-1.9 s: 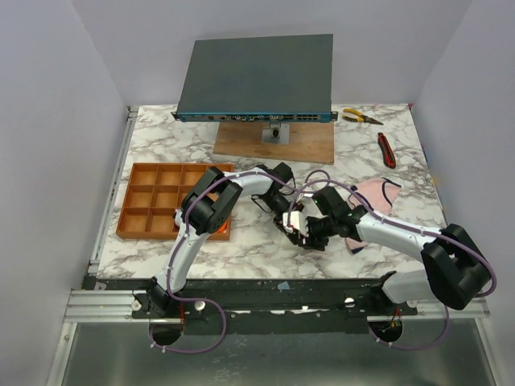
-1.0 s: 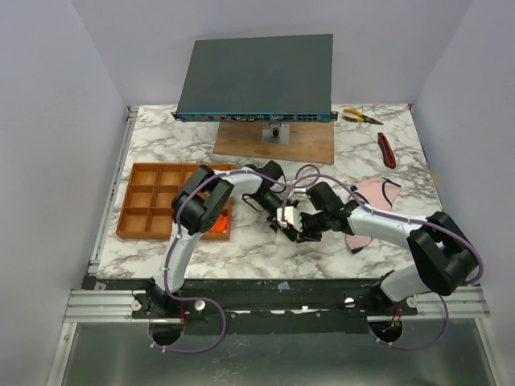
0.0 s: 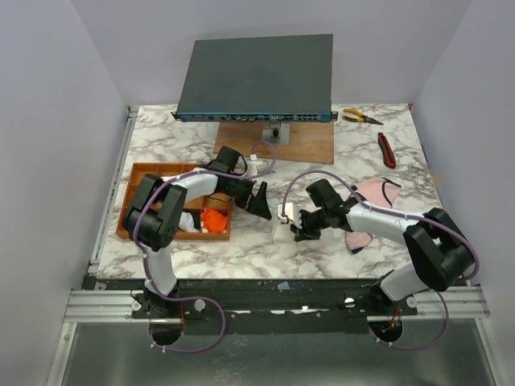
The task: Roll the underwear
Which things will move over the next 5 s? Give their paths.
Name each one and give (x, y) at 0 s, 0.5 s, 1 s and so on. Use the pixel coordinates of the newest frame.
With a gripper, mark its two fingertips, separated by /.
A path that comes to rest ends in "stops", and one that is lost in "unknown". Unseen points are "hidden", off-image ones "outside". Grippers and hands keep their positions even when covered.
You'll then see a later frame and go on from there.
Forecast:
robot's left gripper: (259, 210)/(271, 217) (254, 199)/(265, 216) (264, 212)/(270, 238) (273, 231)/(273, 259) (284, 236)/(283, 264) (283, 235)/(284, 263) (289, 235)/(289, 263) (292, 244)/(291, 267) (293, 243)/(293, 264) (295, 251)/(295, 253) (295, 250)/(295, 254)
robot's right gripper: (297, 237)/(297, 235) (295, 239)/(295, 238) (293, 251)/(293, 250) (295, 256)/(295, 256) (296, 256)/(296, 256) (298, 256)/(298, 255) (298, 256)/(298, 255) (299, 256)/(299, 255) (301, 256)/(301, 255) stops

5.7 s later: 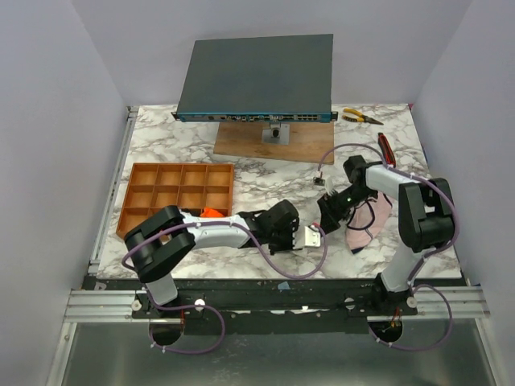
robot's left gripper: (289, 245)/(289, 250) (275, 228)/(276, 233) (231, 192)/(234, 197) (173, 200)/(176, 204) (151, 211)/(155, 215) (157, 218)/(161, 222) (158, 217)/(162, 220) (154, 216)/(158, 219) (158, 219)/(162, 222) (160, 220)/(164, 223) (151, 208)/(154, 212)
robot's right gripper: (319, 235)/(326, 227) (322, 224)/(333, 209) (321, 215)/(334, 199) stops

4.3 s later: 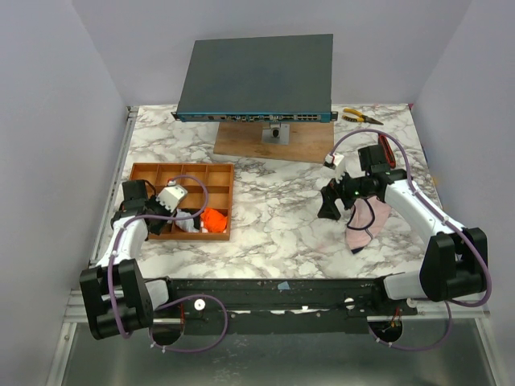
white rolled underwear: (169, 216) (165, 211) hidden hidden hidden hidden (165, 224) stops
robot's left gripper: (160, 220)/(164, 223) (153, 212)/(157, 216) (153, 210)/(155, 215) (158, 215)/(157, 220) (153, 219)/(152, 224) (157, 221)/(156, 225) (161, 219)/(160, 223) (163, 220)/(162, 225) (164, 221)/(162, 225) (166, 212)/(159, 233) (166, 206)/(159, 232)

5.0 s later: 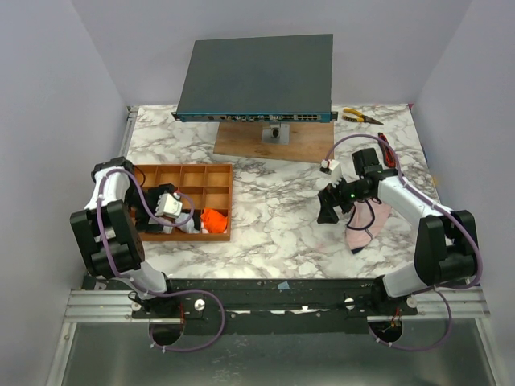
white rolled underwear: (162, 224) (160, 223) (159, 223) (159, 222) (159, 222) (159, 222) (159, 222) (169, 219) (175, 221) stops
wooden compartment tray: (176, 202) (176, 202) (176, 202) (176, 202) (176, 202) (176, 202) (176, 202) (185, 199) (192, 200) stops
robot's left gripper: (166, 206)/(159, 232) (165, 196)/(160, 225) (146, 180)/(164, 207) (105, 193)/(137, 198) (98, 196)/(126, 195) (118, 192)/(135, 191) (122, 199)/(132, 198) (135, 199)/(137, 199) (141, 200)/(142, 200) stops
robot's right gripper: (318, 221)/(330, 206) (317, 221)/(329, 206) (288, 213)/(298, 190) (233, 200)/(244, 175) (209, 193)/(222, 170) (200, 199)/(212, 176) (196, 201)/(207, 178) (182, 217)/(192, 197) (167, 230)/(173, 213) (171, 231)/(175, 219) (171, 222)/(172, 220)

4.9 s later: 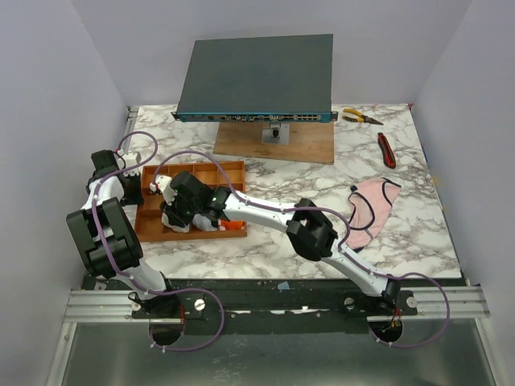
robot's right gripper: (170, 224)/(172, 219) (176, 219)/(176, 218) (176, 220)/(176, 219) (173, 224)/(176, 219) (181, 226)/(185, 219) (180, 227)/(185, 217) (172, 226)/(178, 213) (168, 224)/(172, 214) (172, 225)/(175, 221) (173, 222)/(174, 219) (174, 221)/(177, 217)

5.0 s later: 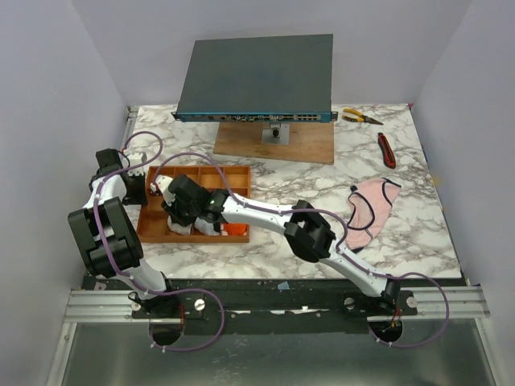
white rolled underwear: (179, 224) (177, 223) (172, 217) (165, 218) stops
wooden compartment tray: (196, 203) (193, 202) (189, 199) (183, 199) stops
robot's left gripper: (145, 201)/(147, 201) (143, 199)/(144, 199) (137, 195)/(139, 195) (131, 195)/(133, 195) (127, 197)/(134, 198) (111, 179)/(141, 180) (177, 163)/(201, 182) (204, 169)/(224, 192) (207, 170)/(225, 193) (209, 165)/(227, 189) (212, 163)/(230, 187)
robot's right gripper: (174, 221)/(176, 217) (175, 221)/(183, 209) (184, 200)/(194, 186) (249, 193)/(259, 179) (326, 196)/(339, 186) (365, 203)/(380, 196) (357, 233)/(367, 223) (351, 238)/(359, 228) (349, 236)/(356, 226) (348, 206)/(348, 206) (348, 229)/(353, 221)

